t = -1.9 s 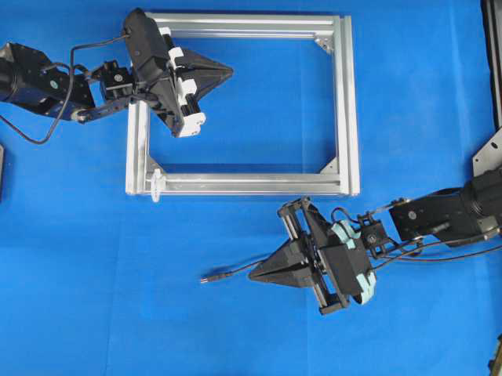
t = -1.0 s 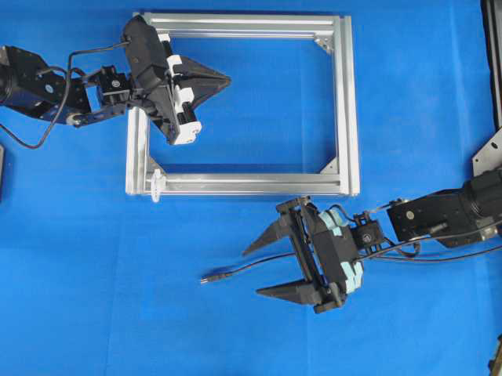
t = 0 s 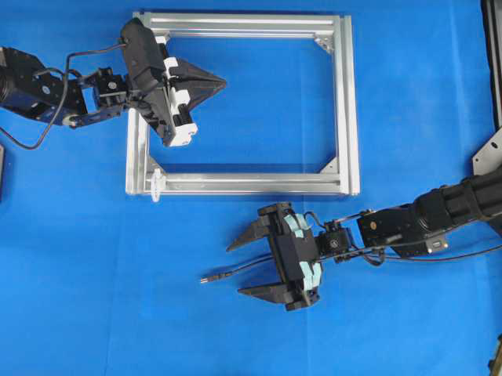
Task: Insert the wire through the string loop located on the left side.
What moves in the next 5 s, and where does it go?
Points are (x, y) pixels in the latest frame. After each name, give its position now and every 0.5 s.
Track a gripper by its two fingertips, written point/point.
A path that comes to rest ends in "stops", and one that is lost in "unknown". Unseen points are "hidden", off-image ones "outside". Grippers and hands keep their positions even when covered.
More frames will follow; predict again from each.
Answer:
black wire with plug: (351, 256) (351, 257) (351, 258) (351, 253) (351, 250) (351, 250) (351, 250) (351, 246) (351, 221) (350, 211) (344, 208)
right gripper: (226, 250)/(238, 291) (229, 263)/(233, 277) (232, 268)/(232, 272) (234, 262)/(235, 266) (235, 258)/(236, 262) (235, 258)/(236, 262) (235, 258)/(236, 262) (235, 252)/(236, 255) (234, 210)/(235, 214) (232, 193)/(232, 197) (219, 182)/(219, 186)

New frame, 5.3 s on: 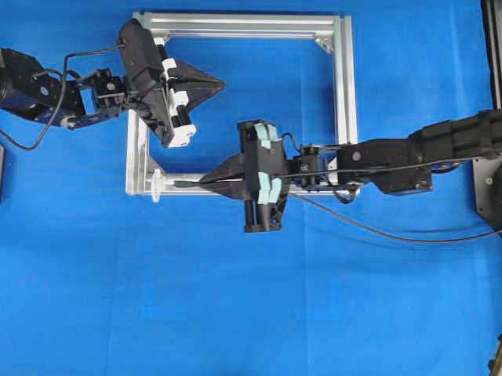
black wire with plug: (334, 214) (332, 215) (332, 215) (332, 215) (330, 215) (320, 217) (310, 220) stops
left gripper: (225, 82)/(225, 85) (225, 82)/(225, 85) (225, 82)/(225, 85) (225, 82)/(225, 85) (225, 82)/(225, 85) (225, 82)/(225, 85) (225, 82)/(225, 85) (218, 85)/(218, 88) (173, 89)/(173, 92) (148, 118)/(148, 121) (131, 154)/(131, 157)
right gripper: (198, 182)/(198, 186) (192, 182)/(192, 186) (192, 182)/(192, 186) (191, 182)/(191, 186) (190, 182)/(190, 186) (171, 183)/(171, 187) (153, 183)/(153, 188) stops

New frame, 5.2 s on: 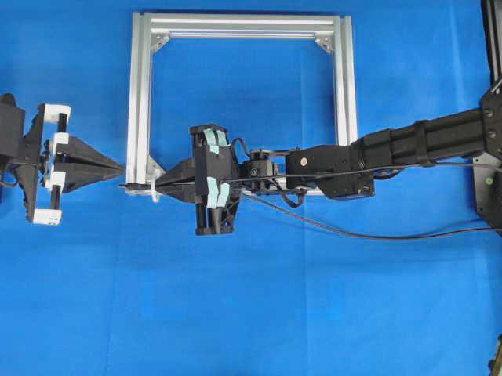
black wire with plug: (310, 222) (310, 222) (310, 222) (310, 222) (310, 222) (310, 222) (310, 222) (310, 221) (310, 221) (303, 223) (297, 226)
left gripper: (125, 168)/(125, 172) (123, 172)/(123, 175) (127, 153)/(125, 197) (141, 162)/(139, 204) (147, 169)/(145, 203) (148, 176)/(146, 196) (149, 183)/(147, 189) (149, 183)/(147, 189) (149, 183)/(147, 189) (133, 181)/(131, 186) (117, 178)/(115, 183)
right gripper: (152, 183)/(152, 188) (152, 183)/(152, 188) (152, 183)/(152, 188) (152, 183)/(152, 188) (152, 183)/(152, 188) (153, 183)/(153, 188) (153, 183)/(153, 188) (160, 174)/(160, 197) (166, 165)/(167, 207) stops

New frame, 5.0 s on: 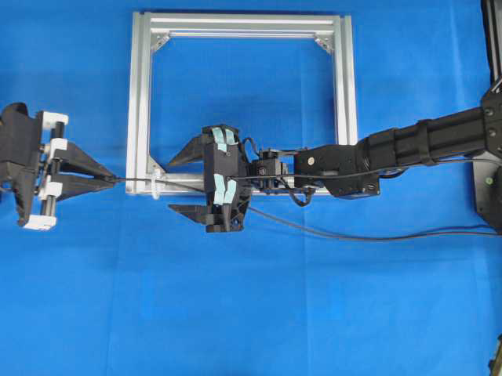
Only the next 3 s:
black wire with plug: (296, 226) (272, 228) (264, 219) (264, 219) (266, 220) (269, 221) (271, 222)
left gripper: (116, 178)/(115, 183) (72, 172)/(71, 179) (52, 164)/(50, 171) (53, 163)/(52, 170) (54, 157)/(51, 177) (56, 150)/(50, 184) (56, 145)/(49, 190)
right gripper: (167, 164)/(168, 206) (166, 164)/(167, 205) (166, 162)/(167, 204) (166, 162)/(167, 204) (165, 154)/(166, 198) (164, 145)/(164, 191) (164, 139)/(163, 186)

